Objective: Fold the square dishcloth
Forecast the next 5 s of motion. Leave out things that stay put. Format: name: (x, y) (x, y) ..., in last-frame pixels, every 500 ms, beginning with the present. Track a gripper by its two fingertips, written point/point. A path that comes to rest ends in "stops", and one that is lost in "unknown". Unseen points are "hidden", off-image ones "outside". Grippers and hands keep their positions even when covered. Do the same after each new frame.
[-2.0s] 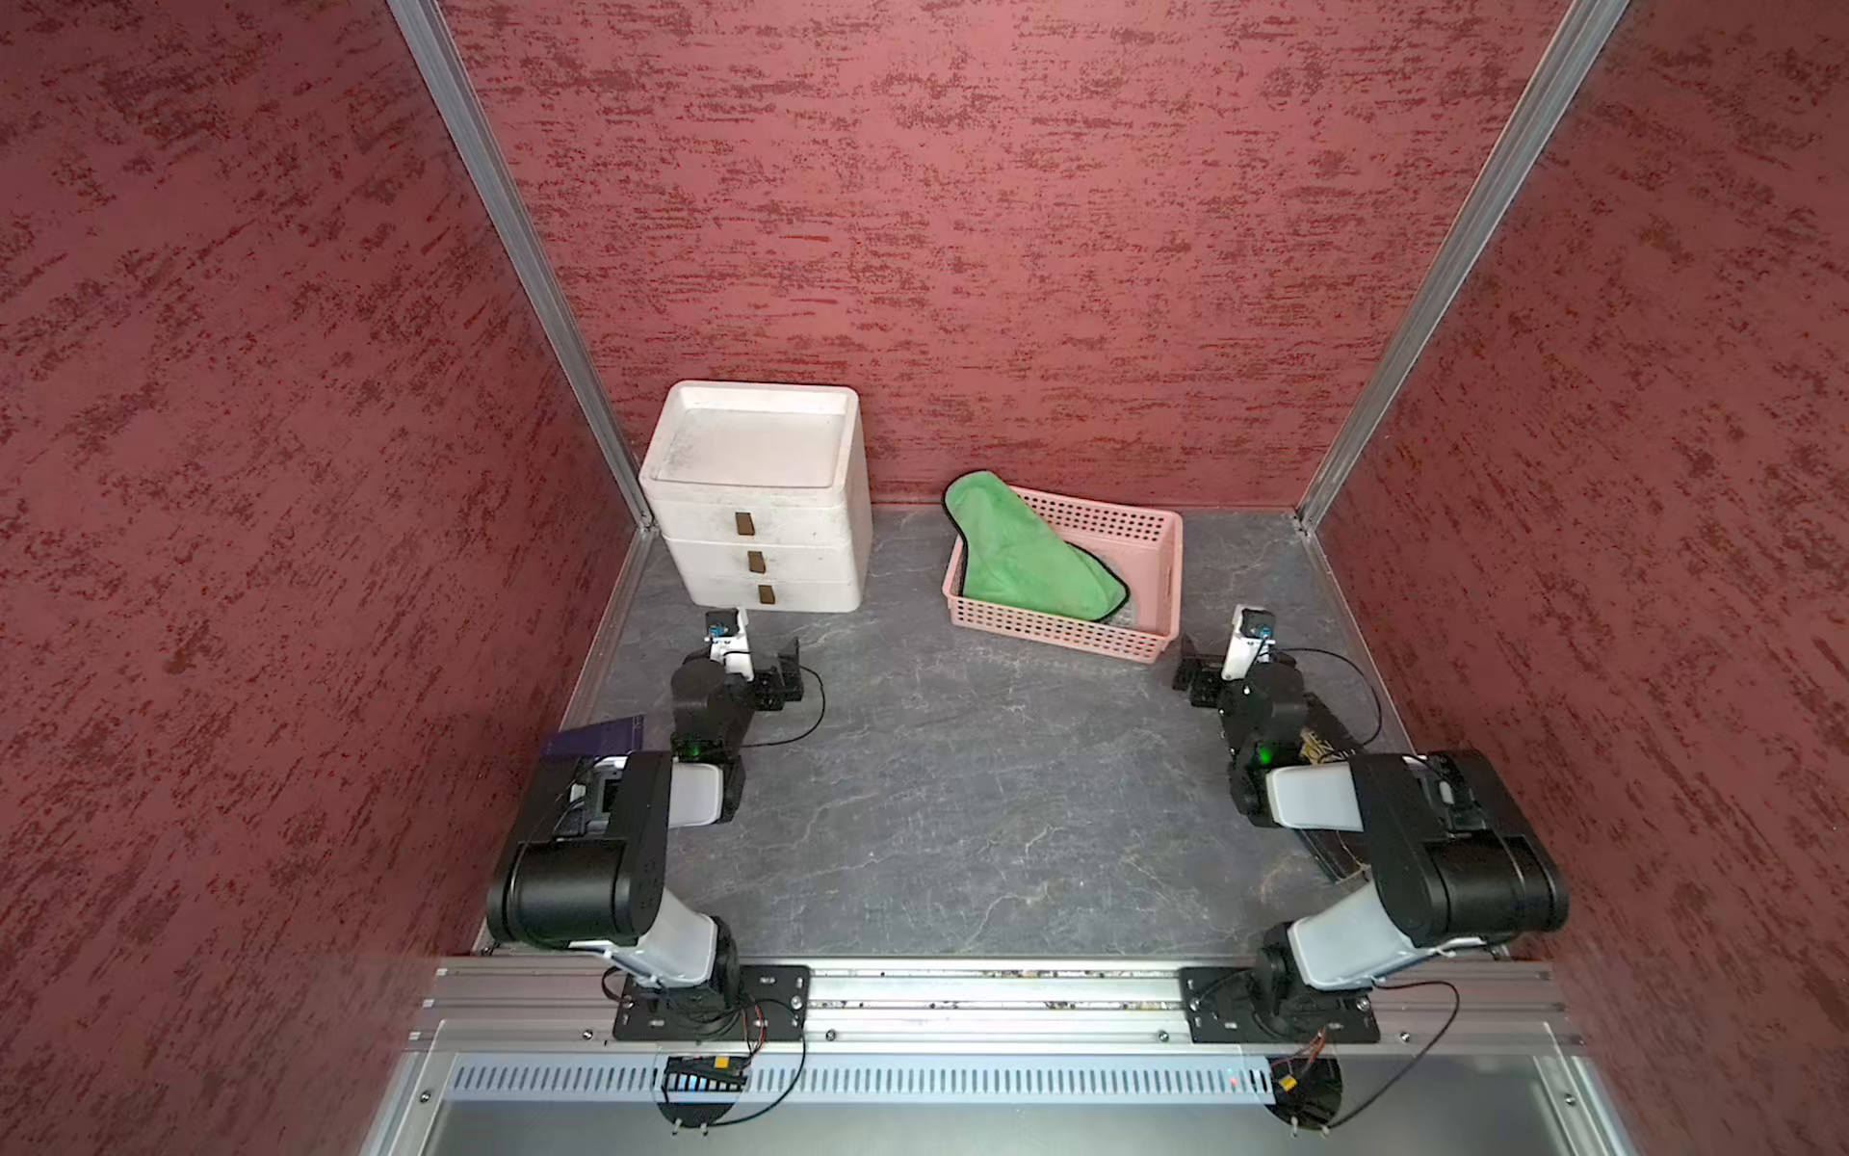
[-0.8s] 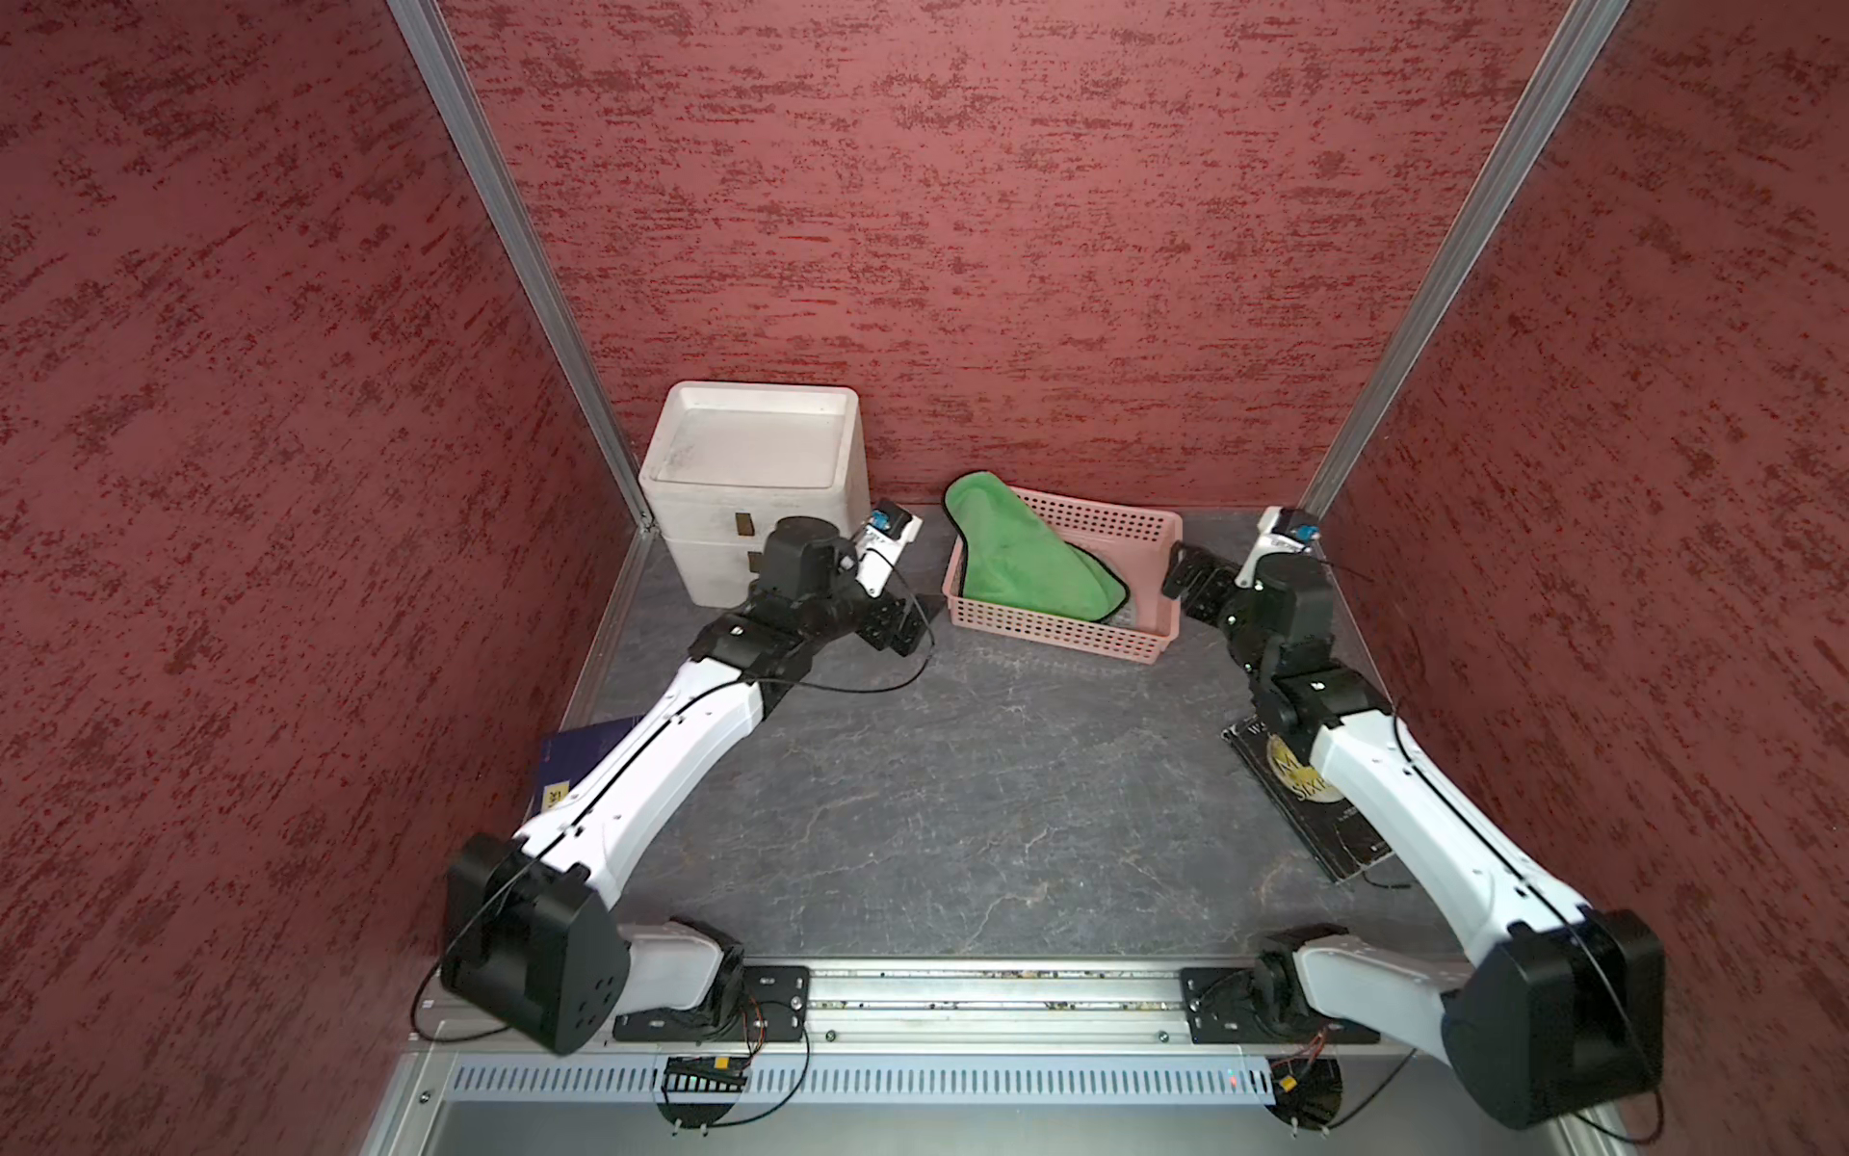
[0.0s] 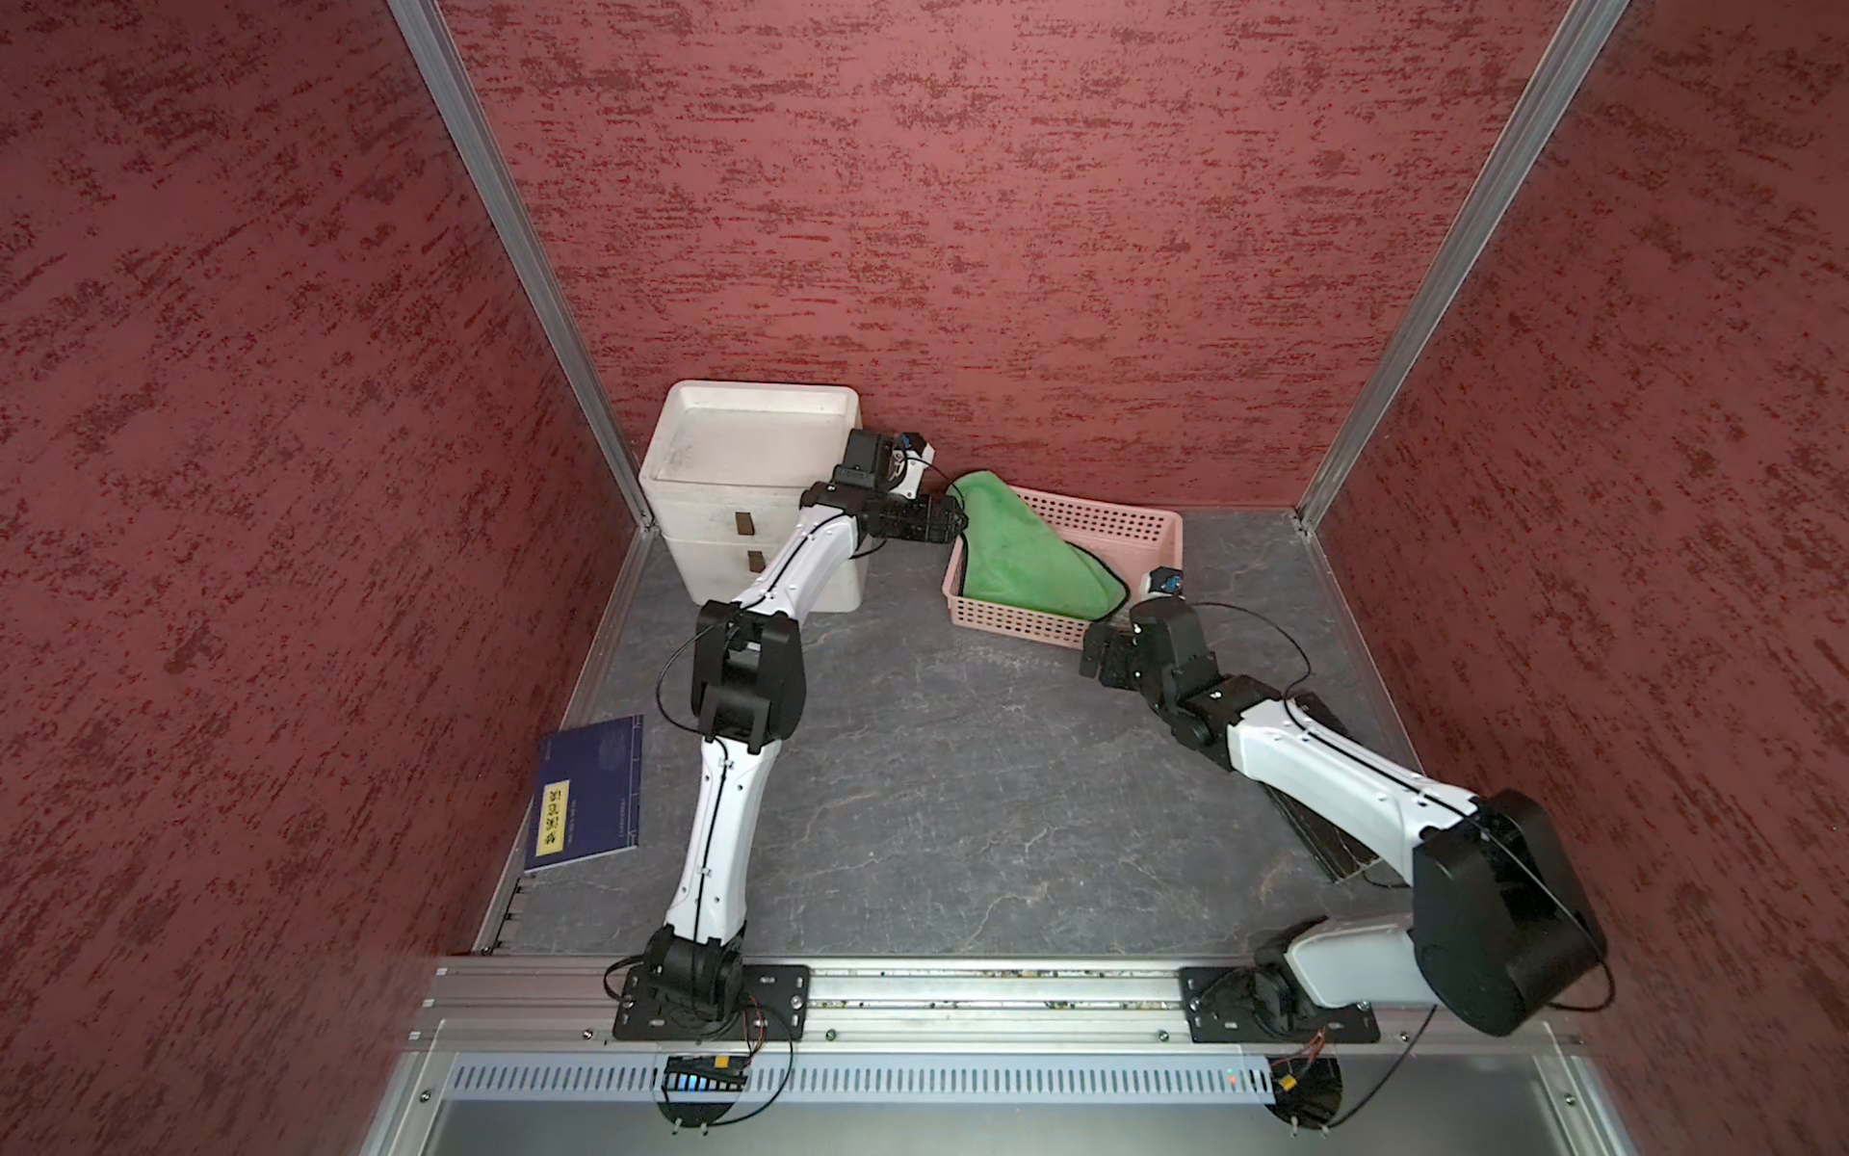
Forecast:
green and dark gray dishcloth: (1026, 558) (1026, 558) (1026, 558) (1026, 558) (1019, 553) (1031, 564) (1056, 582) (1057, 586) (1025, 582) (983, 566) (930, 710)
robot's left gripper: (917, 516)/(967, 521) (939, 550)/(985, 565) (926, 611)/(968, 642) (896, 667)/(936, 709) (871, 670)/(915, 718) (986, 605)/(1020, 665) (1027, 563)/(1046, 593) (1035, 591)/(1035, 592) (995, 550)/(995, 551) (969, 489)/(970, 489) (910, 673)/(910, 674)
robot's right gripper: (1086, 635)/(1153, 646) (1061, 537)/(1112, 546) (1073, 574)/(1099, 578) (1086, 566)/(1090, 566) (1055, 532)/(1059, 532) (1058, 550)/(1061, 551) (1079, 555)/(1083, 556) (1077, 553)/(1083, 556) (1079, 569)/(1128, 590) (1076, 569)/(1139, 580) (1031, 646)/(1101, 614)

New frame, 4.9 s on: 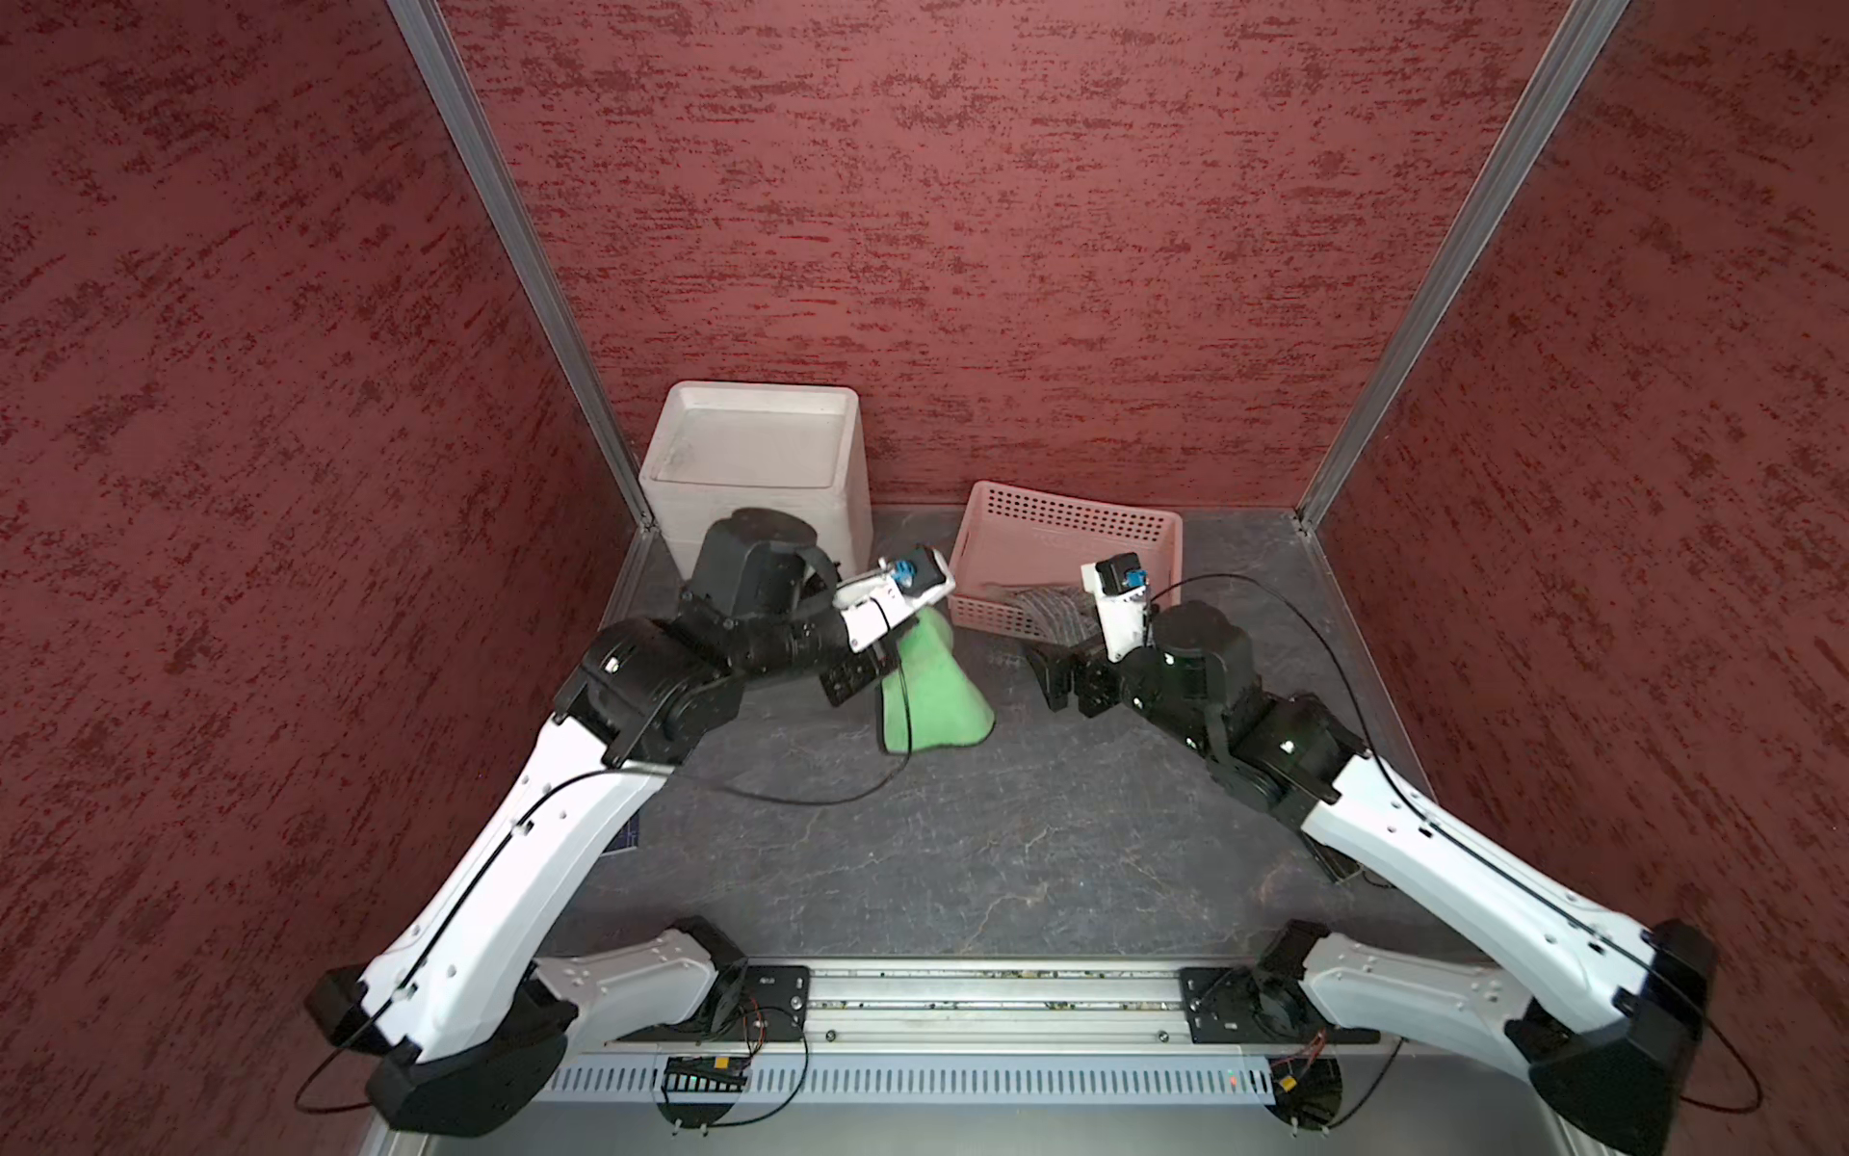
green and dark gray dishcloth: (930, 691) (928, 833) (919, 795) (919, 795) (919, 795) (925, 797) (930, 792) (935, 785) (938, 784) (949, 786) (939, 813)
robot's left gripper: (914, 619)/(914, 620) (907, 755)/(907, 756) (890, 628)/(928, 668) (785, 719)/(823, 751) (798, 757)/(832, 792) (812, 781)/(839, 820) (894, 823)/(900, 850) (854, 817)/(860, 847) (874, 815)/(879, 848) (877, 815)/(882, 846) (807, 829)/(813, 868)
robot's right gripper: (1026, 643)/(1095, 612) (1036, 668)/(1108, 647) (1045, 730)/(1116, 712) (905, 845)/(955, 793) (891, 810)/(928, 773) (932, 752)/(966, 726) (968, 702)/(1001, 685) (985, 707)/(1020, 696) (982, 775)/(997, 771) (1005, 766)/(1011, 765) (1029, 757)/(1042, 753)

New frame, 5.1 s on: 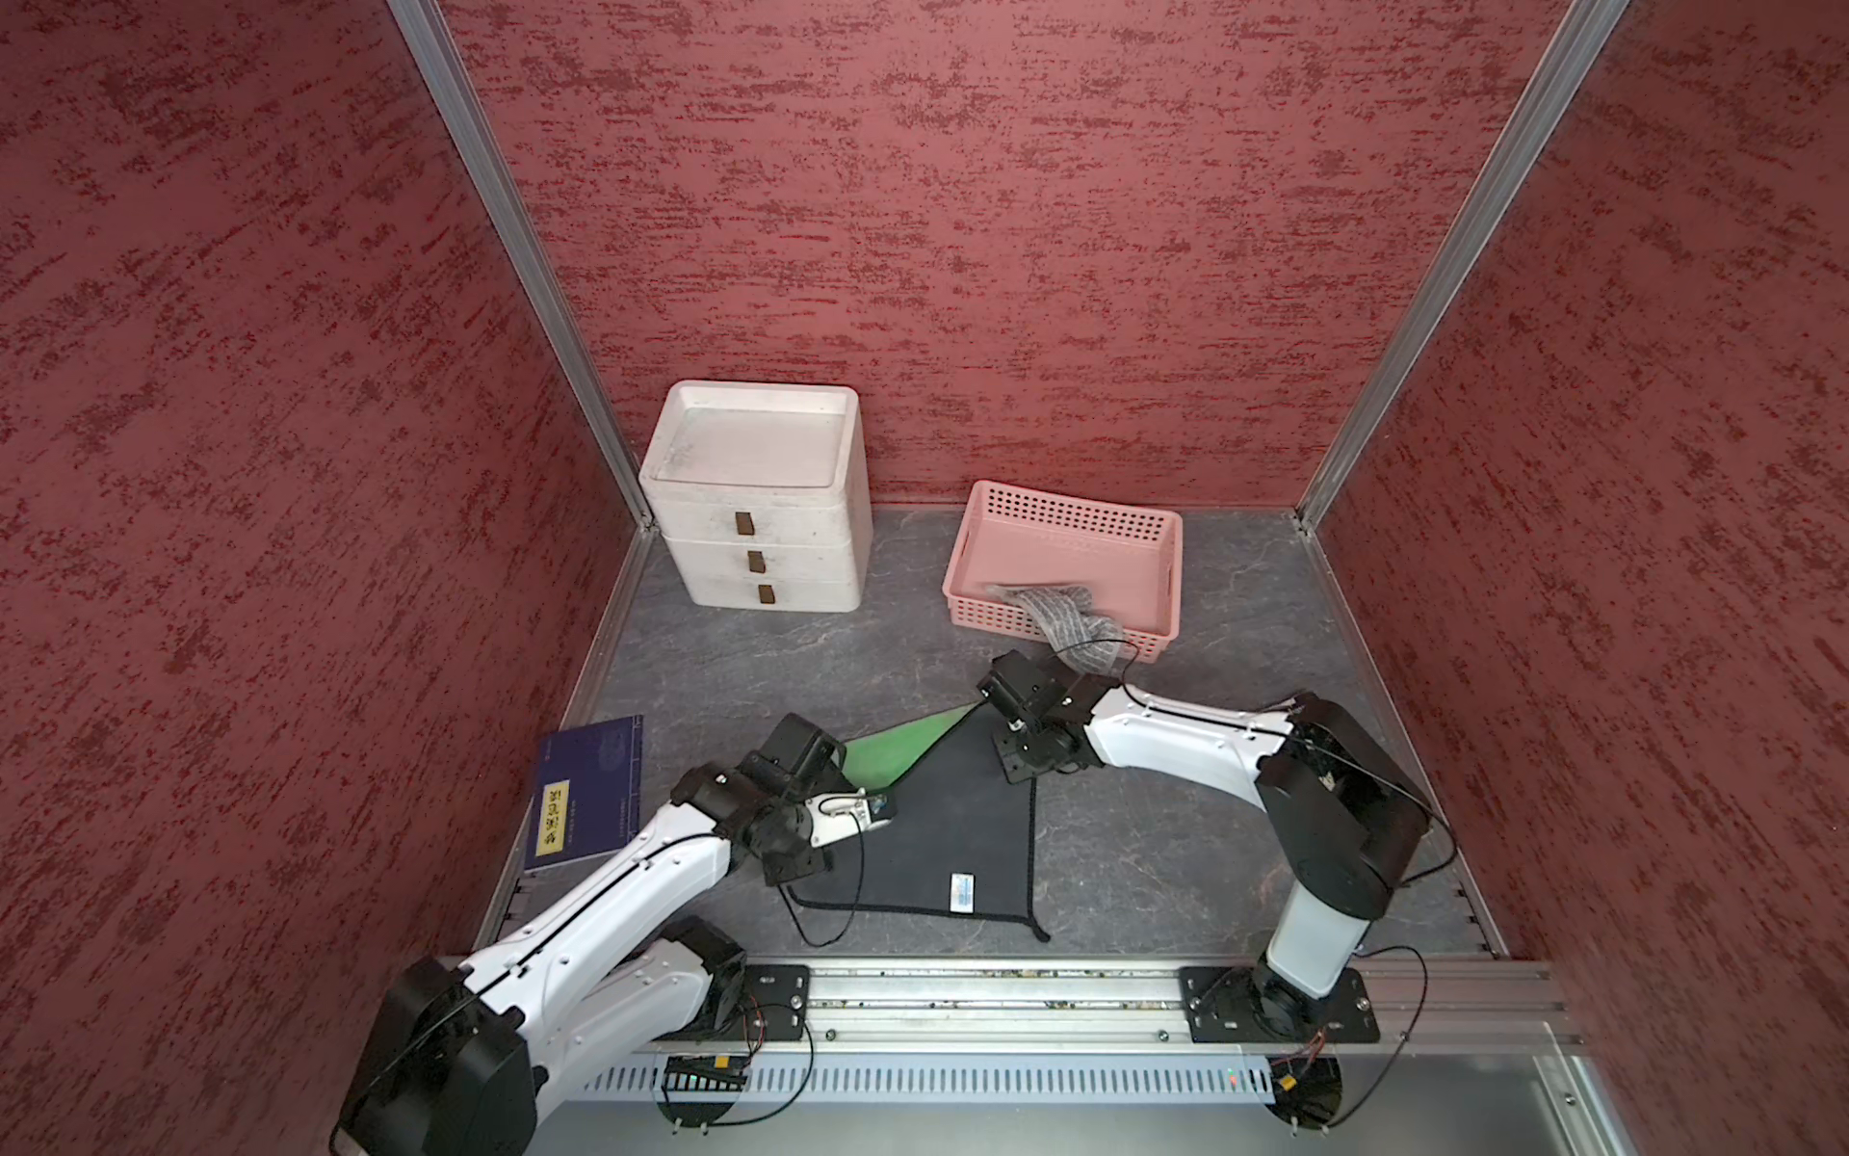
green and dark gray dishcloth: (936, 821) (927, 818) (922, 816) (916, 804) (916, 794) (922, 789) (922, 791) (922, 797) (919, 808) (913, 788) (913, 771)
robot's left gripper: (815, 818)/(822, 862) (858, 780)/(862, 820) (867, 770)/(868, 790) (853, 697)/(854, 699) (809, 662)/(831, 724) (801, 879)/(794, 940) (809, 866)/(805, 913) (806, 879)/(806, 881) (794, 877)/(794, 879) (826, 763)/(827, 765) (821, 722)/(822, 724)
robot's right gripper: (1007, 759)/(1034, 748) (1015, 801)/(1059, 786) (978, 852)/(1010, 841) (962, 856)/(992, 846) (985, 867)/(1035, 847) (1026, 936)/(1068, 913) (1032, 940)/(1051, 928) (1052, 924)/(1053, 924) (1049, 916)/(1050, 916) (1035, 817)/(1036, 816) (1042, 774)/(1043, 774)

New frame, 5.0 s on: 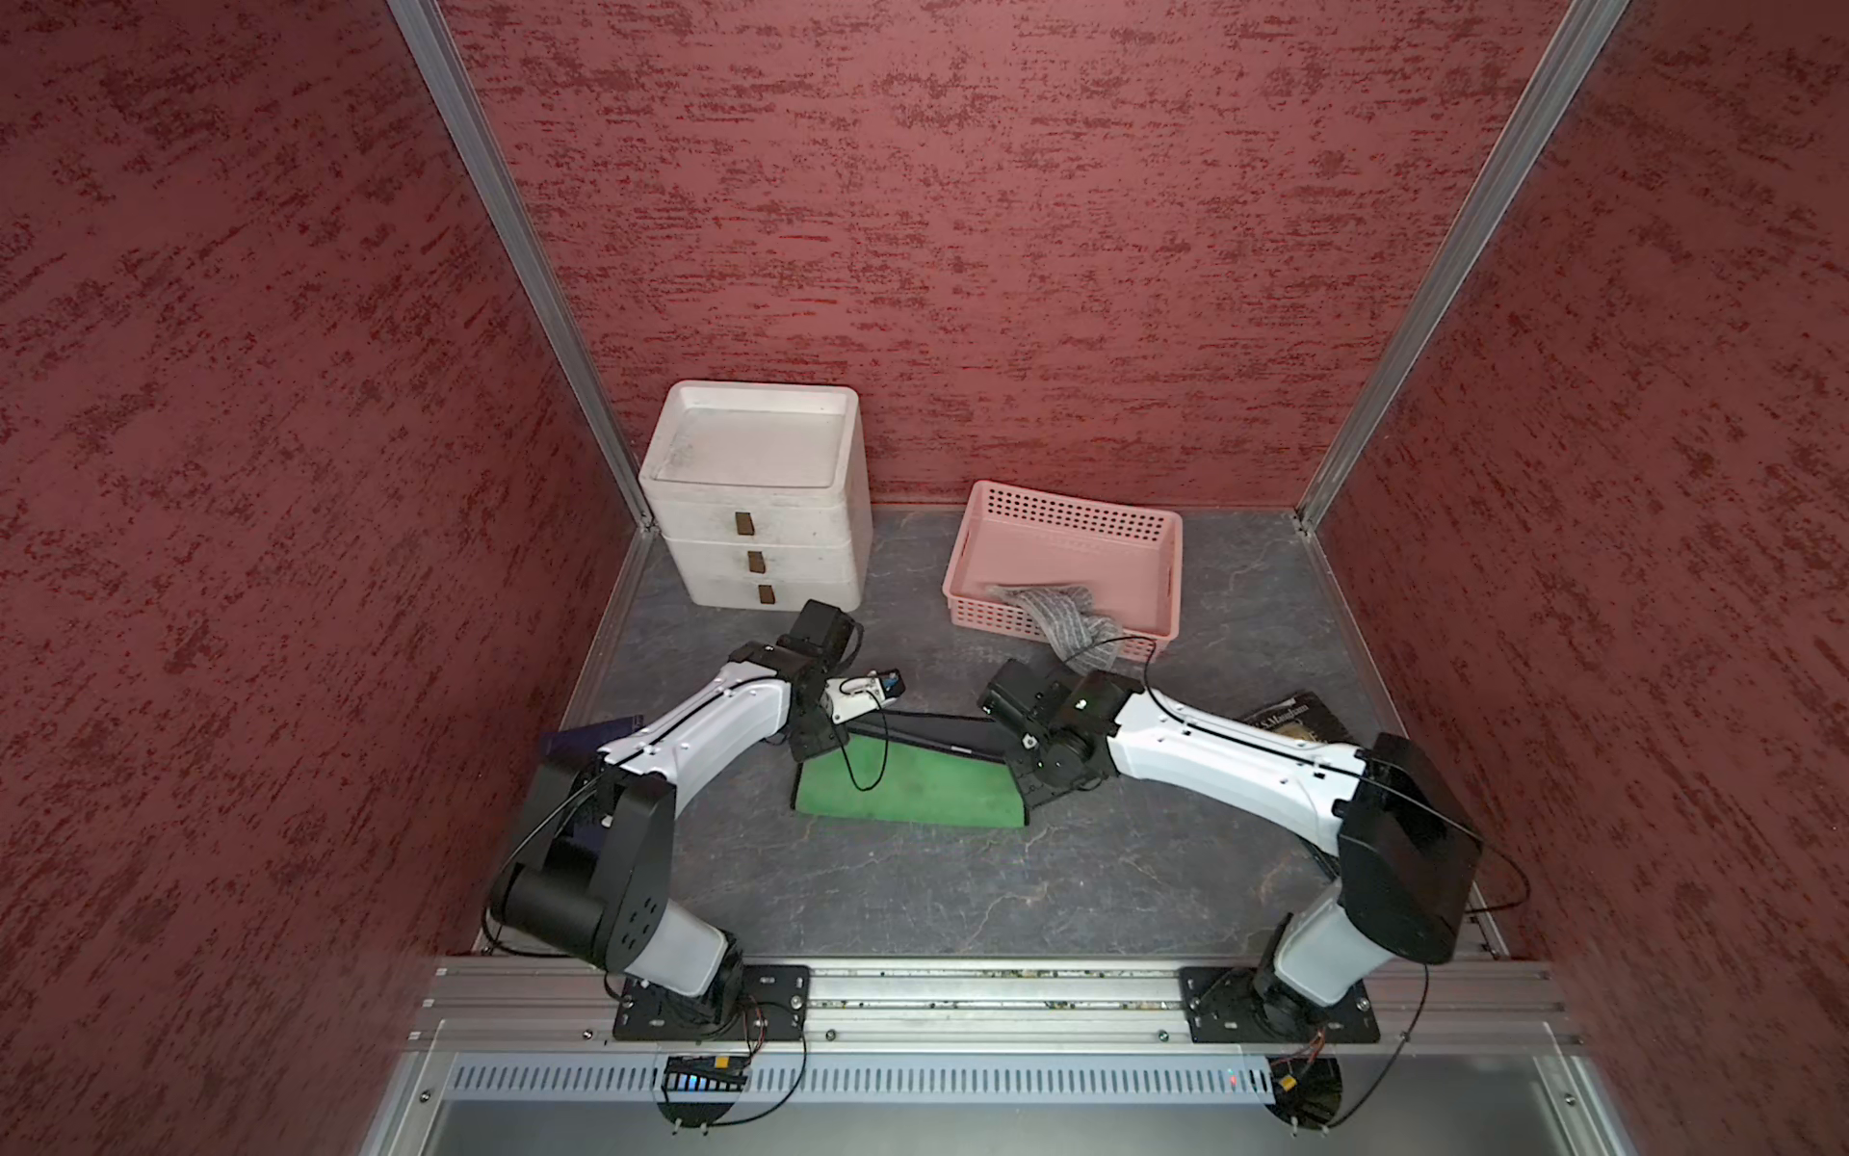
green and dark gray dishcloth: (913, 772) (910, 766) (910, 766) (917, 765) (934, 771) (946, 769) (968, 776) (986, 790) stops
robot's left gripper: (821, 725)/(821, 727) (818, 679)/(834, 725) (809, 694)/(829, 740) (798, 737)/(816, 782) (821, 679)/(839, 723) (840, 653)/(865, 698) (879, 744)/(892, 799) (937, 860)/(928, 920) (959, 870)/(947, 928) (988, 894)/(970, 945) (991, 896)/(984, 917)
robot's right gripper: (1043, 776)/(1045, 775) (1021, 749)/(1060, 733) (972, 744)/(1002, 731) (995, 760)/(1011, 755) (1004, 844)/(1017, 838) (945, 758)/(959, 754) (956, 763)/(966, 761) (985, 781)/(996, 780) (991, 782)/(1002, 780) (957, 737)/(970, 735) (964, 759)/(975, 757)

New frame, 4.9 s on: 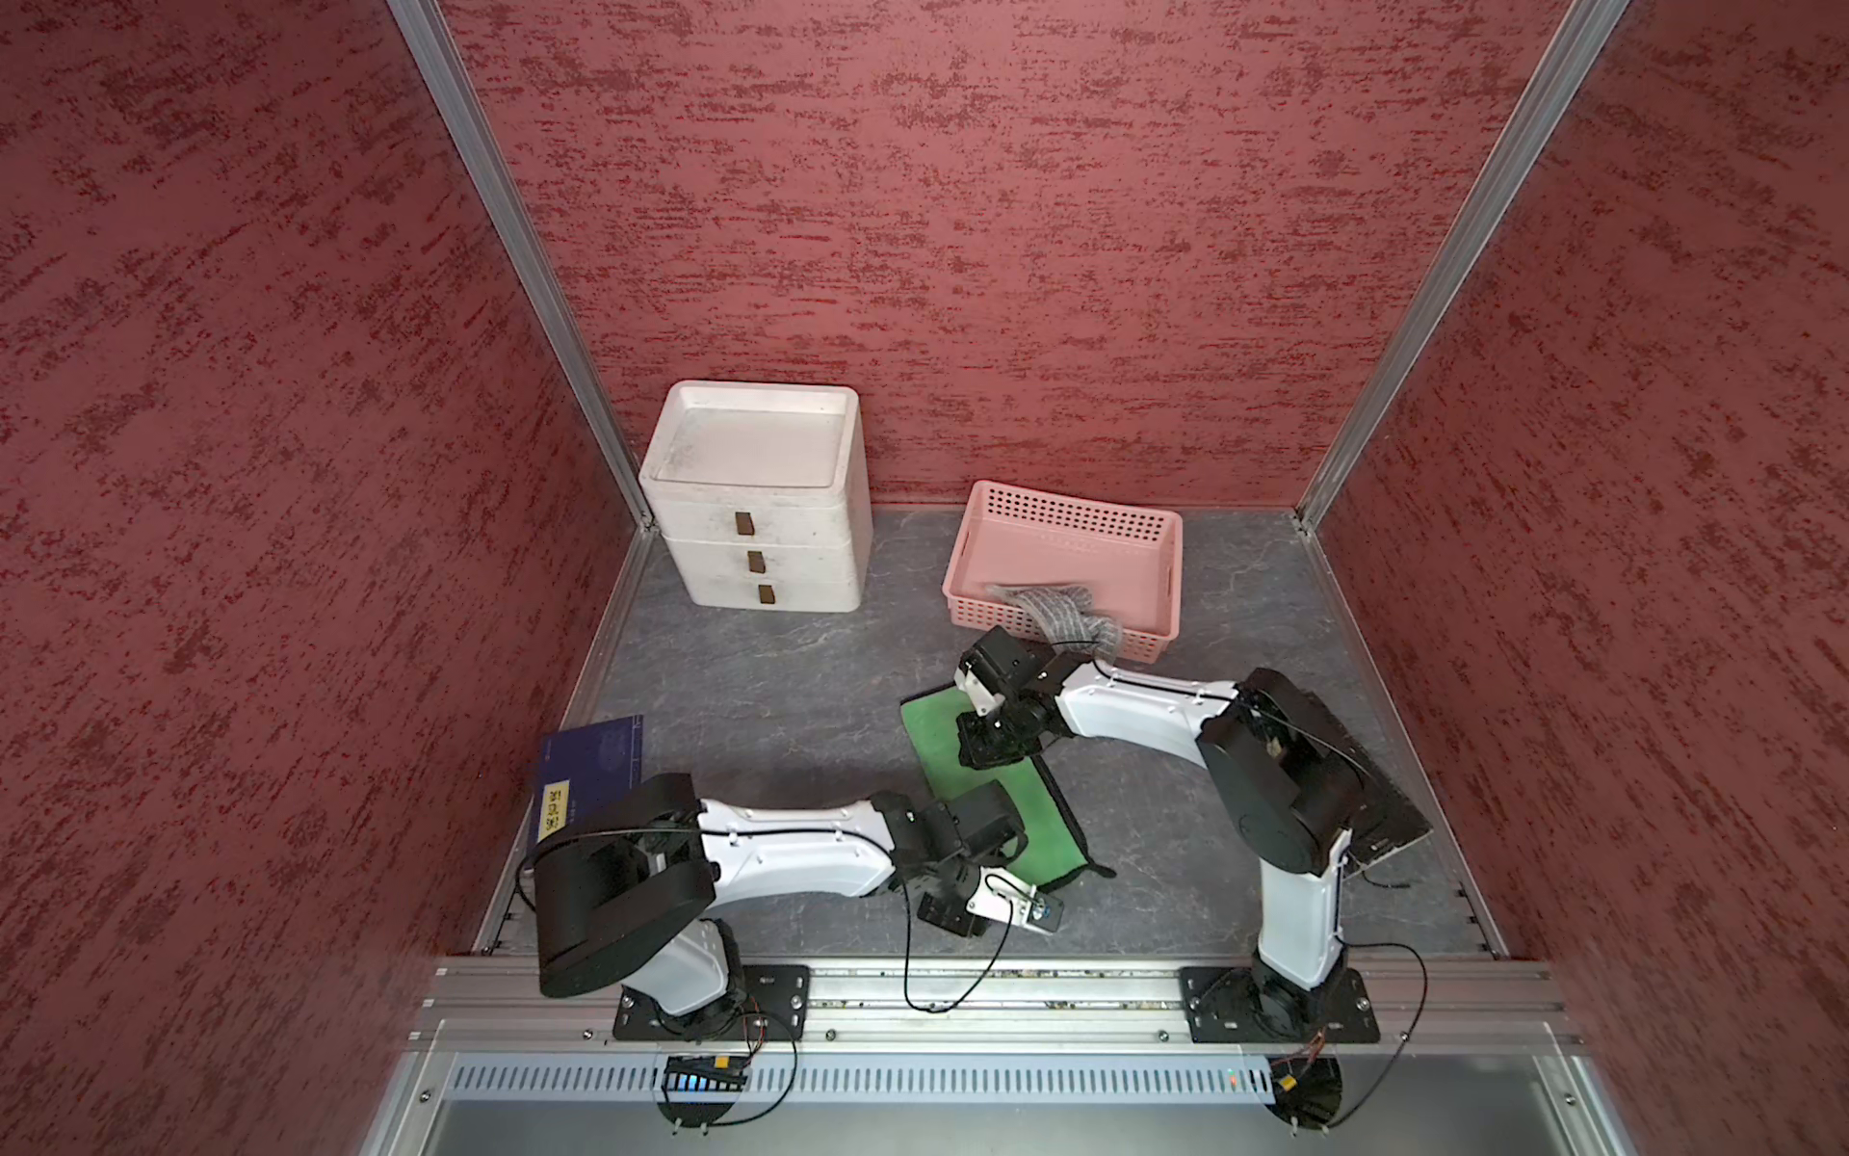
green and dark gray dishcloth: (994, 789) (992, 798) (980, 822) (971, 828) (972, 801) (973, 778) (967, 768) (948, 753) (832, 740) (789, 741) (789, 736)
robot's left gripper: (998, 887)/(986, 921) (981, 905)/(980, 908) (926, 904)/(925, 907) (923, 849)/(923, 852) (941, 752)/(942, 754) (932, 688)/(945, 714) (946, 679)/(961, 710) (929, 716)/(942, 741) (806, 716)/(822, 741) (780, 672)/(812, 729) (833, 720)/(859, 785)
robot's right gripper: (963, 759)/(975, 757) (964, 760)/(976, 757) (967, 789)/(981, 784) (964, 822)/(977, 817) (1005, 724)/(1018, 724) (1042, 716)/(1059, 716) (996, 758)/(1007, 759) (995, 739)/(1007, 741) (1028, 681)/(1083, 689) (1089, 667)/(1150, 689) (1071, 650)/(1089, 662)

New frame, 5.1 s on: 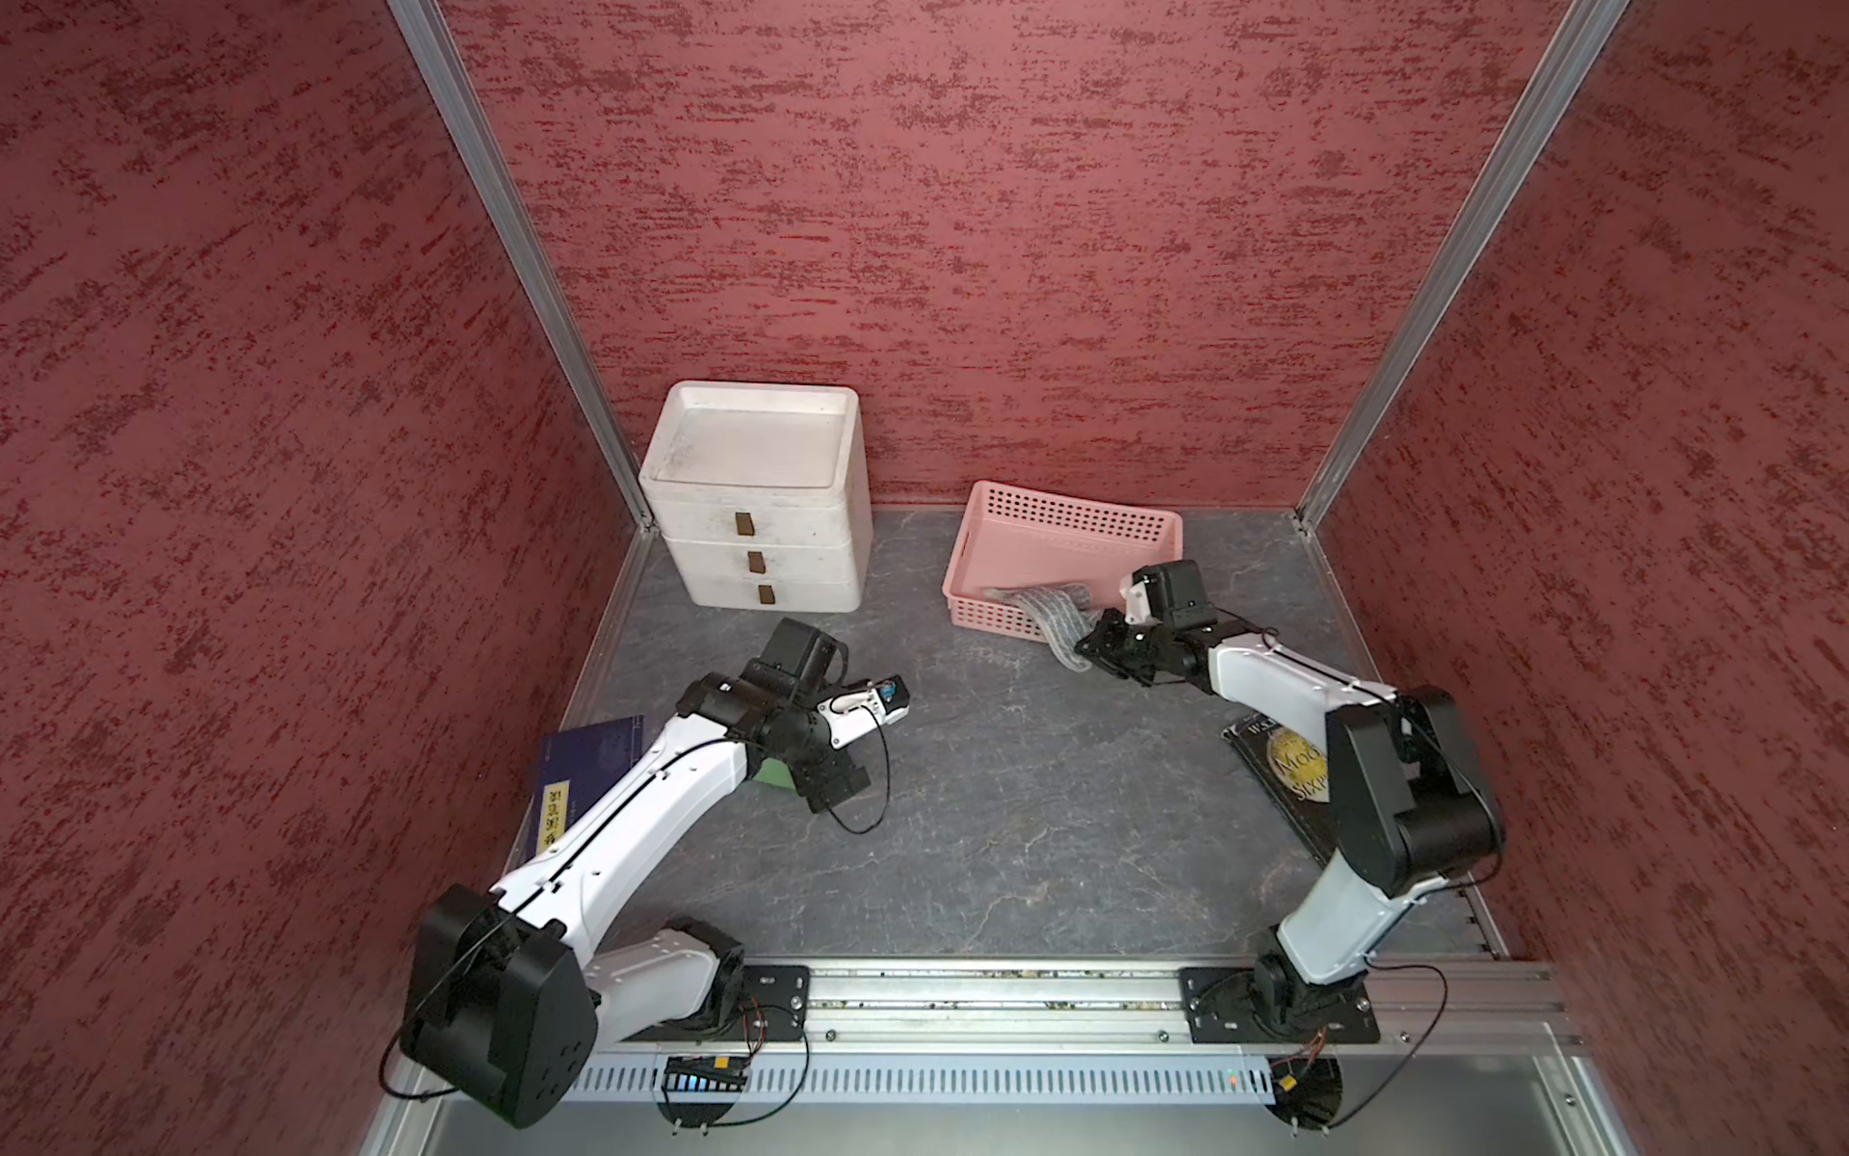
gray striped dishcloth: (1057, 621) (1054, 621) (1026, 714) (1020, 716) (1013, 720) (1001, 722) (998, 721) (982, 773) (971, 809) stops
robot's left gripper: (834, 721)/(861, 786) (847, 699)/(882, 764) (869, 698)/(900, 762) (911, 695)/(937, 741) (934, 699)/(948, 729) (915, 689)/(915, 691) (908, 633)/(909, 634) (873, 884)/(873, 886) (881, 850)/(881, 851) stops
robot's right gripper: (1077, 645)/(1080, 647) (1037, 586)/(1039, 586) (1003, 684)/(1005, 683) (996, 692)/(997, 692) (1002, 693)/(1004, 692) (1024, 705)/(1025, 705) (1046, 651)/(1048, 651) (1088, 830)/(1141, 834) (1048, 890)/(1095, 876) (999, 927)/(1031, 894) (993, 910)/(1014, 887)

